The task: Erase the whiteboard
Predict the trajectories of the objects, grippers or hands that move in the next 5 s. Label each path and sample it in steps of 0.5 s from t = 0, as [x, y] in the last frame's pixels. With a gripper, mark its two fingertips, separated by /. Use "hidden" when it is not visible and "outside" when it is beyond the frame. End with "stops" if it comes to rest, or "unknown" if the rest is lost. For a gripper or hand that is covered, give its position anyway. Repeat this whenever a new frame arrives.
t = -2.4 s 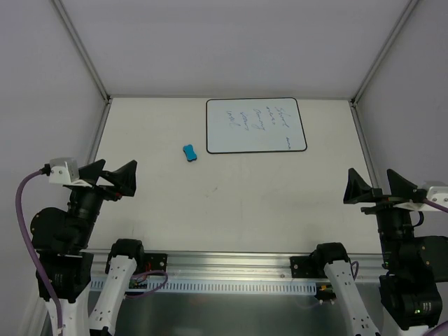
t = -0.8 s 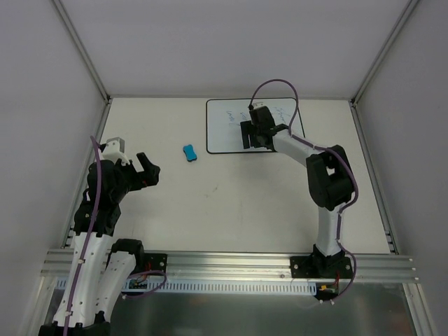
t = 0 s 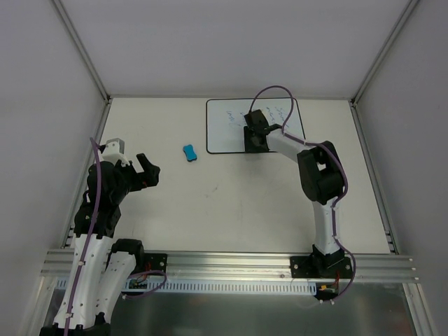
black-framed whiteboard: [255, 125] [255, 132] [257, 137] [256, 140] [249, 157] [238, 186] [238, 185] [232, 184] [226, 183] [221, 182] [221, 182]
blue eraser: [190, 153] [190, 153] [190, 153] [190, 153] [188, 153] [186, 153] [186, 153] [181, 153] [176, 152] [172, 152] [172, 152]
robot's left gripper: [133, 172]/[158, 167] [132, 171]/[157, 167] [131, 172]/[156, 167] [131, 172]/[156, 167] [130, 172]/[155, 167] [129, 172]/[154, 167] [131, 172]/[156, 167] [136, 174]/[160, 169] [141, 168]/[165, 163] [154, 143]/[176, 141] [161, 141]/[177, 142]
robot's right gripper: [249, 151]/[258, 150] [247, 158]/[256, 158] [250, 165]/[259, 165] [246, 161]/[255, 161] [229, 177]/[238, 176] [217, 203]/[227, 198] [290, 184]/[299, 186] [290, 184]/[296, 187] [279, 179]/[284, 181] [273, 176]/[282, 180] [273, 180]/[285, 184]

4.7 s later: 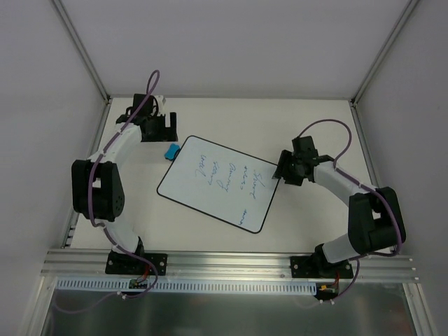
black-framed whiteboard: [221, 182] [221, 182] [221, 182] [221, 182] [221, 182] [221, 182] [220, 182] [219, 182] [218, 188] [218, 196] [218, 196]
blue eraser: [172, 152] [172, 152] [172, 152] [170, 152] [167, 151] [177, 144] [193, 157] [199, 157] [195, 169] [192, 181] [184, 179]
robot's left gripper: [156, 139]/[177, 139] [162, 144]/[176, 145] [166, 148]/[179, 149] [169, 150]/[176, 151] [166, 150]/[173, 150] [174, 139]/[180, 140] [192, 156]/[199, 156] [197, 155]/[203, 156] [193, 169]/[199, 168] [189, 179]/[196, 178] [181, 177]/[188, 176]
robot's right gripper: [274, 177]/[285, 181] [273, 181]/[285, 185] [273, 181]/[285, 186] [273, 181]/[285, 186] [273, 182]/[283, 186] [274, 178]/[280, 181] [277, 180]/[277, 180] stops

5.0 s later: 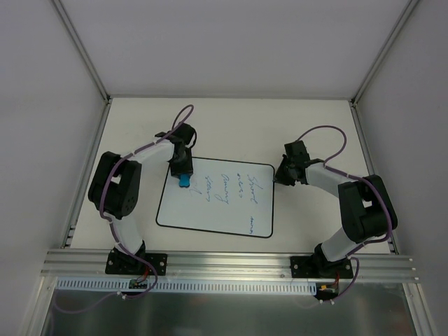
blue eraser: [184, 179] [202, 177] [199, 178] [199, 186] [201, 192] [191, 197] [183, 200] [208, 198] [212, 195] [202, 182] [218, 187]
robot's left gripper: [181, 177]/[188, 176] [200, 175]/[207, 176] [195, 177]/[202, 177] [185, 185]/[192, 184] [198, 189]/[205, 189] [186, 195]/[193, 194] [178, 198]/[185, 197] [210, 196]/[217, 196] [210, 193]/[217, 194] [194, 175]/[201, 175] [216, 183]/[223, 185]

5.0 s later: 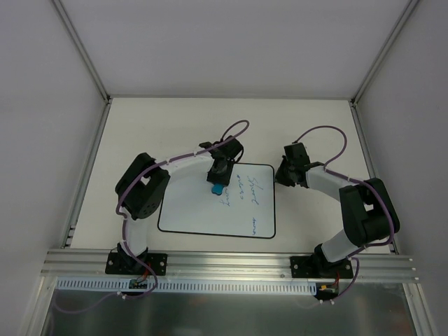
blue eraser: [218, 187] [205, 197] [217, 206] [222, 199] [214, 184] [222, 179] [223, 182] [210, 182] [213, 182] [216, 183] [231, 180]
robot's left gripper: [216, 183]/[223, 185] [201, 193]/[208, 193] [211, 203]/[218, 205] [229, 200]/[235, 203] [208, 175]/[215, 176] [224, 176]/[230, 178] [219, 179]/[225, 180] [212, 186]/[218, 188] [236, 202]/[242, 204] [214, 180]/[221, 181] [227, 175]/[233, 176]

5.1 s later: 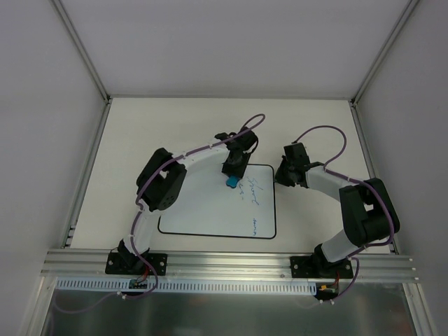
blue eraser: [234, 180] [232, 187] [227, 187] [240, 196] [239, 196] [235, 192] [232, 188] [231, 188] [231, 188] [231, 188] [238, 187]
robot's left gripper: [232, 177]/[239, 179] [230, 183]/[236, 185] [218, 181]/[224, 183] [240, 195]/[246, 198] [222, 186]/[229, 187] [228, 185]/[235, 187] [223, 183]/[241, 186] [181, 159]/[206, 157] [155, 188]/[180, 184] [154, 190]/[180, 187] [159, 195]/[182, 192]
robot's right gripper: [275, 180]/[275, 180] [275, 180]/[275, 180] [275, 180]/[275, 180] [275, 180]/[275, 180] [275, 180]/[275, 180] [276, 180]/[276, 180] [277, 180]/[284, 183] [247, 170]/[269, 171] [225, 180]/[245, 180] [227, 185]/[237, 185] [236, 183]/[242, 183]

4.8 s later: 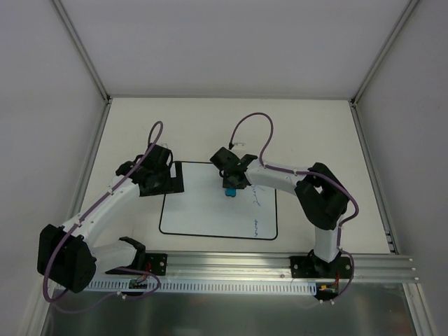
black-framed whiteboard: [220, 200] [220, 200] [221, 199] [221, 198] [224, 197] [226, 197] [228, 196] [230, 197] stops
blue eraser: [231, 188] [253, 186] [258, 184] [258, 182] [259, 177] [260, 177] [255, 178] [254, 186] [258, 194] [277, 192] [255, 186]
robot's left gripper: [156, 192]/[181, 190] [163, 191]/[180, 188] [165, 189]/[172, 187] [168, 187]/[169, 187] [166, 186]/[172, 185] [172, 186]/[176, 184] [174, 184]/[175, 184] [177, 184]/[177, 183] stops
robot's right gripper: [230, 184]/[236, 184] [250, 182]/[256, 182] [256, 181]/[262, 181] [255, 179]/[261, 179] [259, 173]/[265, 174] [261, 173]/[266, 173] [256, 174]/[261, 174] [267, 181]/[272, 181] [259, 190]/[265, 190] [279, 189]/[285, 191] [247, 177]/[253, 177]

